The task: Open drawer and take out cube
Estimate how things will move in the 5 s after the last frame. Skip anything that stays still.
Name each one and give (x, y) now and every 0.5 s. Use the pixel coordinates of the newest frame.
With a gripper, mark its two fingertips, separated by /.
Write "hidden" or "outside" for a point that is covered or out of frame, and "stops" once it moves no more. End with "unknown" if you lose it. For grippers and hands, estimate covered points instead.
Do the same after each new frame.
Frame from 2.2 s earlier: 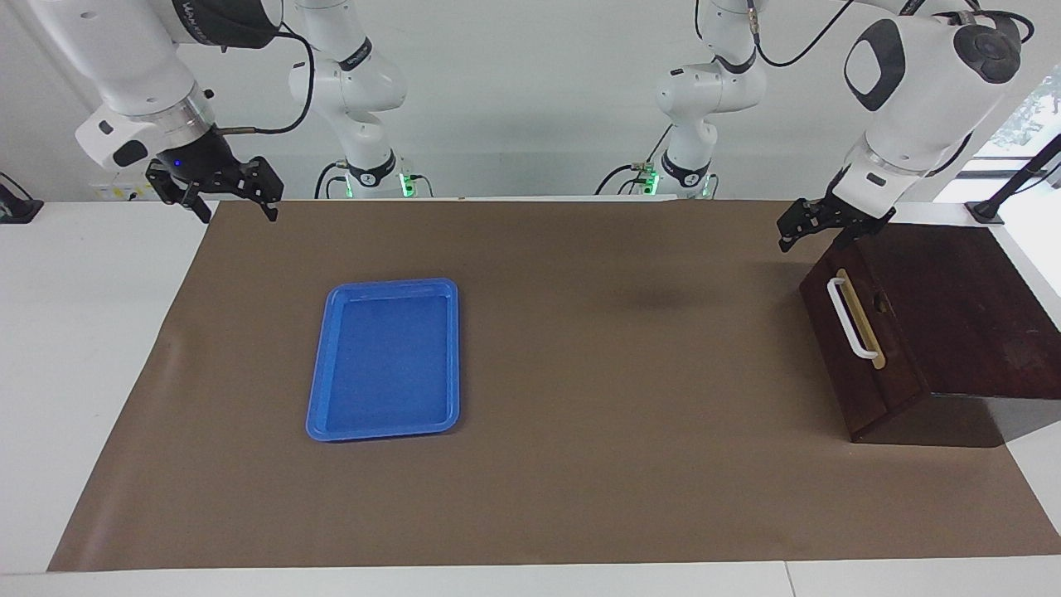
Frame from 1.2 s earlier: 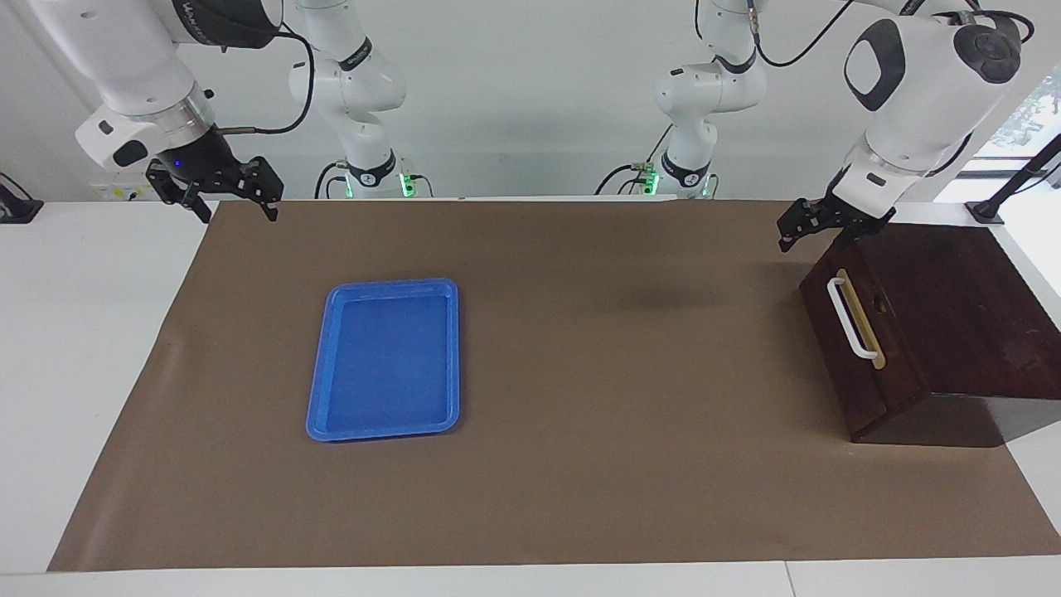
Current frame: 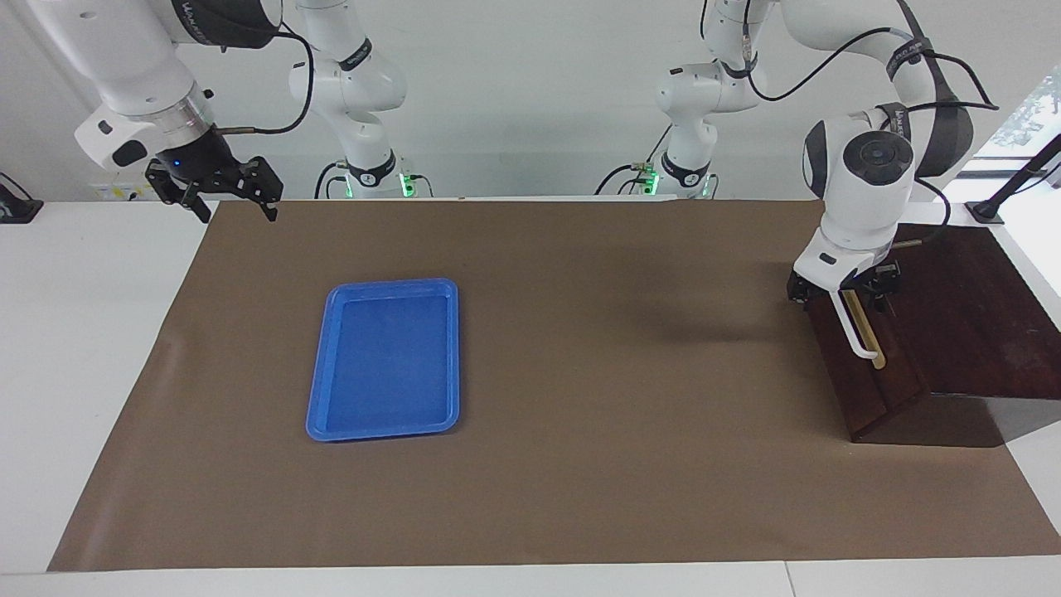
wooden drawer with white handle: (912, 322) (912, 322) (912, 322) (911, 322) (907, 322) (889, 322) (857, 322) (852, 322) (845, 322) stops
yellow cube: hidden hidden hidden hidden hidden (869, 308) (839, 308) (836, 308) (828, 308) stops
robot's left gripper: (807, 309)/(864, 306) (806, 321)/(862, 318) (801, 324)/(855, 321) (797, 325)/(851, 323) (787, 325)/(842, 325) (756, 326)/(809, 328) (741, 324)/(793, 328) (736, 322)/(788, 327) (729, 321)/(781, 326) (734, 316)/(788, 320) (754, 302)/(813, 300)

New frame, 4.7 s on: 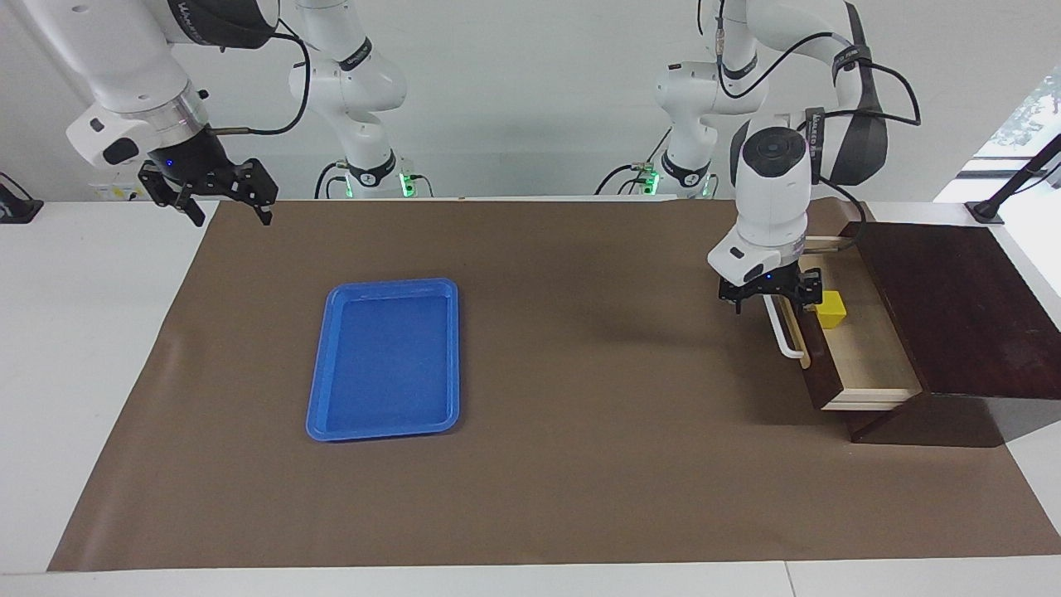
robot's left gripper: (741, 310)/(797, 313) (779, 299)/(836, 292) (826, 308)/(852, 275) (811, 308)/(827, 271) (855, 305)/(855, 266) (855, 317)/(847, 276) (851, 326)/(839, 283) (842, 328)/(830, 286) stops

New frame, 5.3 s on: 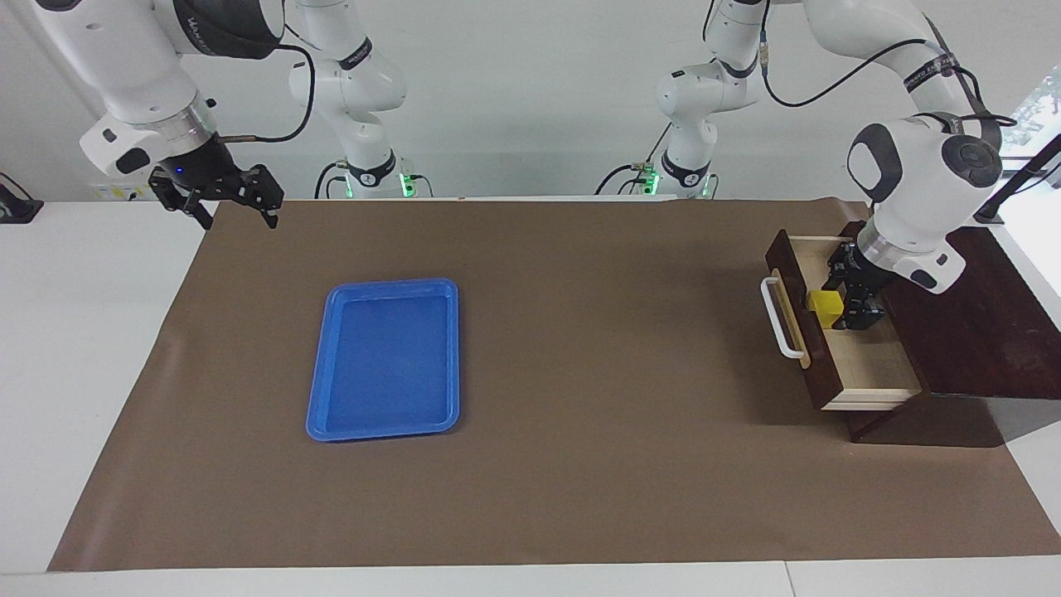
yellow cube: (827, 308) (827, 309) (832, 305) (816, 297) (742, 292) (655, 284) (640, 286) (641, 289) (635, 289) stops
robot's left gripper: (839, 327)/(828, 292) (837, 324)/(829, 299) (840, 325)/(832, 300) (842, 305)/(835, 278) (757, 309)/(747, 280) (673, 296)/(663, 269) (658, 298)/(648, 272) (656, 301)/(647, 274) (651, 300)/(642, 274) stops
robot's right gripper: (210, 224)/(271, 223) (211, 228)/(272, 227) (216, 229)/(276, 228) (238, 231)/(287, 238) (309, 228)/(339, 249) (418, 258)/(432, 292) (526, 271)/(532, 309) (568, 261)/(573, 299) (586, 276)/(589, 317) (610, 282)/(617, 323) (612, 277)/(621, 318)

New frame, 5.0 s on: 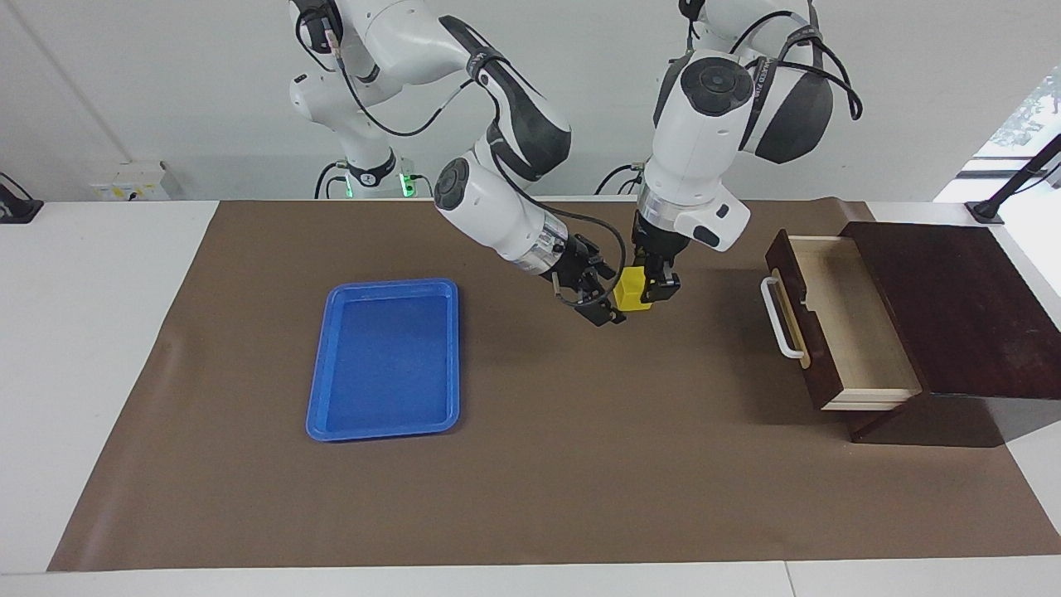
yellow cube: (632, 289) (632, 289) (632, 289) (630, 289) (629, 289) (628, 289) (628, 289) (628, 289) (582, 312) (479, 356) (427, 378)
robot's left gripper: (648, 300)/(639, 274) (647, 301)/(639, 274) (648, 301)/(640, 274) (647, 300)/(639, 273) (644, 300)/(637, 273) (643, 301)/(636, 274) (644, 302)/(636, 274) (649, 307)/(637, 261) (658, 309)/(646, 263) (733, 326)/(722, 281) (814, 331)/(801, 290)
robot's right gripper: (612, 277)/(621, 318) (612, 276)/(621, 317) (618, 270)/(627, 311) (620, 277)/(626, 312) (620, 285)/(624, 311) (619, 286)/(623, 312) (619, 286)/(623, 312) (618, 287)/(622, 313) (557, 323)/(555, 352) (450, 356)/(446, 386) (423, 379)/(420, 407)

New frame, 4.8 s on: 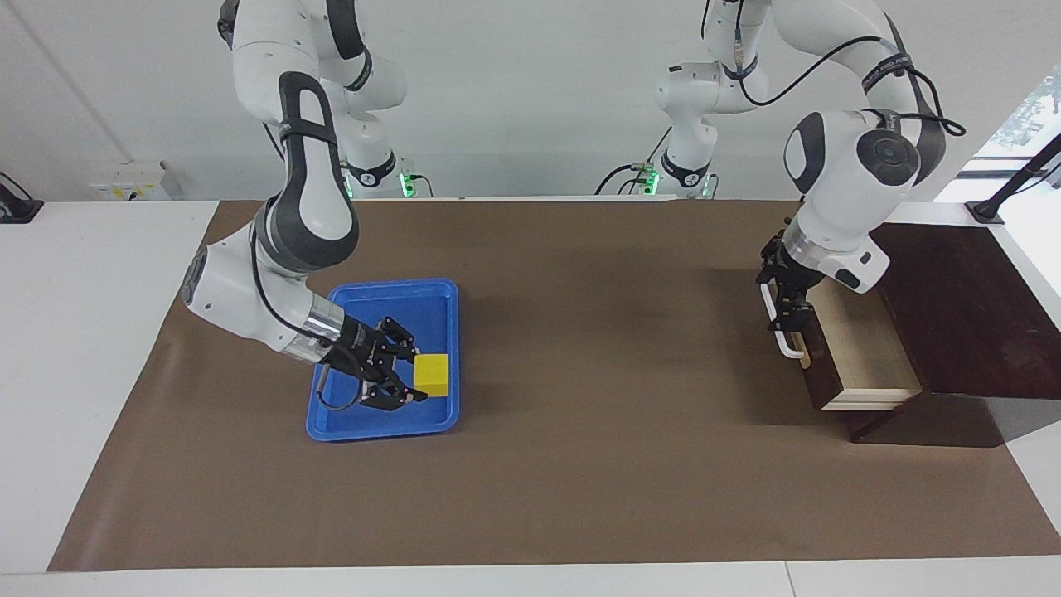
wooden drawer with white handle: (844, 322) (880, 320) (904, 320) stops
robot's left gripper: (790, 331)/(777, 288) (835, 328)/(823, 287) (863, 324)/(851, 284) (873, 322)/(860, 282) (877, 308)/(873, 268) (850, 275)/(874, 246) (834, 246)/(876, 231) (794, 247)/(842, 236) (793, 235)/(843, 227) (782, 230)/(835, 228) (776, 229)/(830, 229)
robot's right gripper: (425, 374)/(421, 403) (418, 380)/(416, 407) (417, 379)/(416, 405) (418, 381)/(417, 406) (426, 379)/(425, 406) (424, 371)/(422, 412) (424, 364)/(423, 405) (395, 332)/(398, 373) (299, 266)/(321, 295) (189, 237)/(249, 237) (185, 243)/(250, 236)

